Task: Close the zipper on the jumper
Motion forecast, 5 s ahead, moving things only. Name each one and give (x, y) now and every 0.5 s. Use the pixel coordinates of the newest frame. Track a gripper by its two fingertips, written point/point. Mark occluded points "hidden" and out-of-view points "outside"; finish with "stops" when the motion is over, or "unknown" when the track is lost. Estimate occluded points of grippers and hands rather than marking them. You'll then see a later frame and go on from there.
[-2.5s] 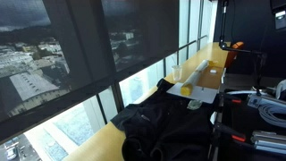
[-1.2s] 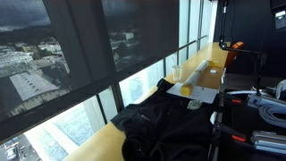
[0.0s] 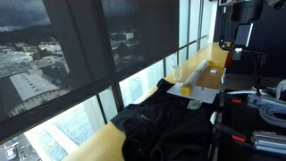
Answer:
gripper: (235, 54)/(236, 59) (211, 68)/(209, 75) (202, 80)/(198, 86) (189, 90)/(184, 97) (179, 95)/(173, 102) (179, 99)/(174, 107) (186, 97)/(180, 104) (189, 95)/(183, 102) (187, 96)/(181, 104) (184, 97)/(178, 104) (183, 101)/(177, 108)

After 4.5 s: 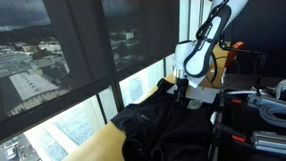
small black zipper pull: (178, 105) (178, 105) (178, 105) (178, 104) (177, 104) (174, 108) (172, 116) (170, 123) (163, 125) (155, 126) (147, 131)
gripper: (184, 97)/(178, 104) (183, 101)/(177, 108) (182, 101)/(177, 108) (181, 103)/(179, 106) (179, 104)/(179, 105) (176, 109)/(176, 109) (172, 115)/(172, 116) (169, 121)/(169, 122) (165, 119)/(165, 120) (159, 117)/(159, 118) (155, 126)/(155, 127)

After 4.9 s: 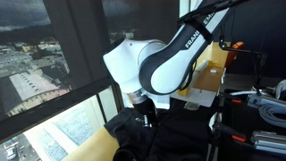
small black zipper pull: (149, 127) (142, 140) (136, 152) hidden hidden hidden hidden hidden hidden hidden hidden
gripper: (156, 124)/(156, 124) (151, 132)/(151, 133) (145, 142)/(145, 144) (140, 148)/(139, 150) (136, 148)/(136, 150) (135, 149)/(135, 151) (133, 157)/(133, 159) outside outside (124, 156)/outside (139, 121)/(133, 146)

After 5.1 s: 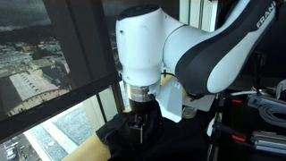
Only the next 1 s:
gripper: (147, 116)/(140, 137) (177, 94)/(171, 106) (188, 76)/(183, 84)

